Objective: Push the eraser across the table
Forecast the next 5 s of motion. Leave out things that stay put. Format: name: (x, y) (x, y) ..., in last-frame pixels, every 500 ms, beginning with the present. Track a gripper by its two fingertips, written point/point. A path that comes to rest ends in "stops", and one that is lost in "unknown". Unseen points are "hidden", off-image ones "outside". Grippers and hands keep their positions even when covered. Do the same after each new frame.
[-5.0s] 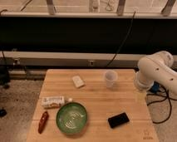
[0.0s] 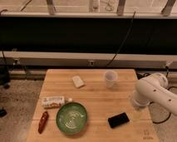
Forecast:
robot's right gripper: (134, 122)/(128, 100) (134, 123)/(127, 102) (133, 125)/(126, 103) (132, 126)/(125, 104) (131, 126)/(125, 105) (128, 122)/(125, 112) (126, 118)/(125, 116) (125, 120)/(124, 118) (126, 118)/(126, 117) (128, 116)/(128, 115) (131, 116)/(131, 115)

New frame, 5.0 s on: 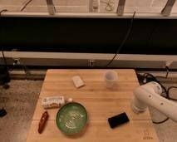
black rectangular eraser: (119, 120) (118, 120) (117, 120) (116, 121) (115, 121) (114, 121) (114, 121) (113, 121) (112, 121) (111, 121) (110, 122)
robot's right gripper: (131, 116)/(131, 115) (131, 117)/(131, 116) (130, 118)/(130, 117) (129, 119)/(128, 118) (127, 120)/(127, 119) (126, 120)/(126, 119) (126, 121)/(125, 119) (124, 121)/(124, 120) (123, 121)/(123, 120) (122, 121)/(122, 120) (121, 122)/(120, 121)

